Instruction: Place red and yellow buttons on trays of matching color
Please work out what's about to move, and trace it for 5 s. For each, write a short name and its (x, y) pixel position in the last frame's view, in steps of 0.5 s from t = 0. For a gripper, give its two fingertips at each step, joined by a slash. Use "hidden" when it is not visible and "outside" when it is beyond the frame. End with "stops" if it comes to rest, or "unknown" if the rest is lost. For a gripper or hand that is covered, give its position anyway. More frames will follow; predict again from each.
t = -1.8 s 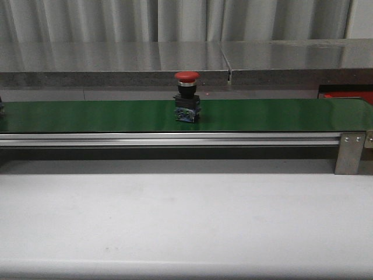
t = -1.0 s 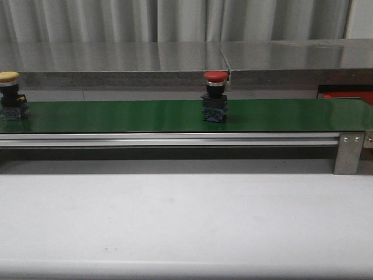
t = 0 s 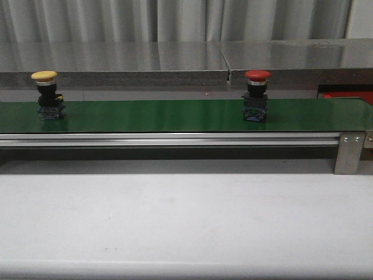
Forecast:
red mushroom button: (256, 96) (277, 96) (296, 96) (334, 58) (368, 31) hidden hidden hidden (367, 104) stops
yellow mushroom button: (48, 96) (68, 95) (85, 95) (103, 95) (122, 94) (142, 94) (159, 94) (175, 94) (193, 94) (212, 94) (231, 94)
robot's right gripper: outside (302, 69)/(333, 73) (281, 81)/(309, 84) (286, 65)/(302, 67) (362, 22)/outside (355, 76)/(369, 77) (352, 99)/(366, 100) (349, 80)/(371, 82) (359, 5)/outside outside (353, 43)/outside

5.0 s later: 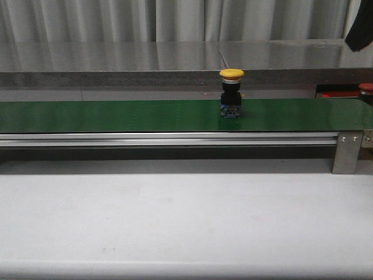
yellow mushroom button: (231, 94) (252, 93) (270, 93) (286, 93) (331, 71) (363, 55) hidden hidden hidden hidden hidden
robot's right gripper: (353, 43)/outside (312, 81)/(340, 76) (278, 79)/(304, 76) (271, 95)/(292, 94) (287, 86)/(303, 86) outside outside outside outside outside outside

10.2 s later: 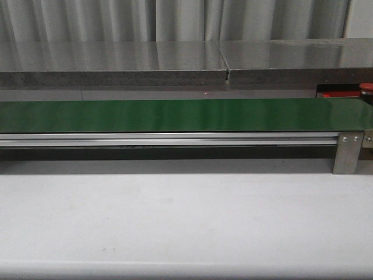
red mushroom button: hidden hidden hidden hidden hidden hidden hidden hidden hidden (5, 100) (15, 99)

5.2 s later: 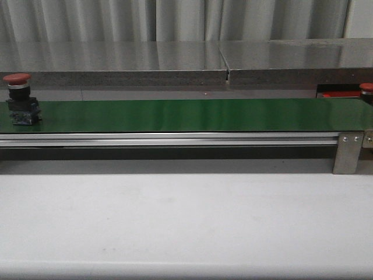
red mushroom button: (22, 99) (43, 99) (63, 99) (83, 99) (103, 99) (123, 99) (142, 99) (160, 99) (179, 98) (199, 98) (220, 98)
yellow mushroom button: hidden hidden hidden hidden hidden hidden (1, 99) (8, 97) (22, 97) (41, 97) (60, 96)

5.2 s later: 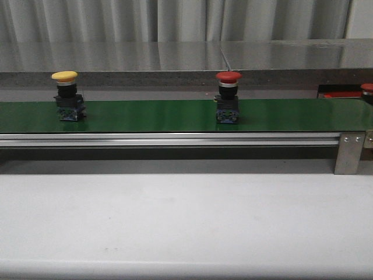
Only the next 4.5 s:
red mushroom button: (228, 97) (248, 97) (268, 97) (287, 97) hidden hidden hidden hidden hidden hidden
yellow mushroom button: (68, 96) (87, 96) (105, 96) (124, 96) (143, 96) (162, 96) (182, 95) (200, 95) (219, 95) (238, 94)
robot's right gripper: outside (298, 57)/(331, 63) (264, 84)/(293, 87) (266, 90)/(282, 91) (355, 20)/(371, 23) outside outside outside outside outside

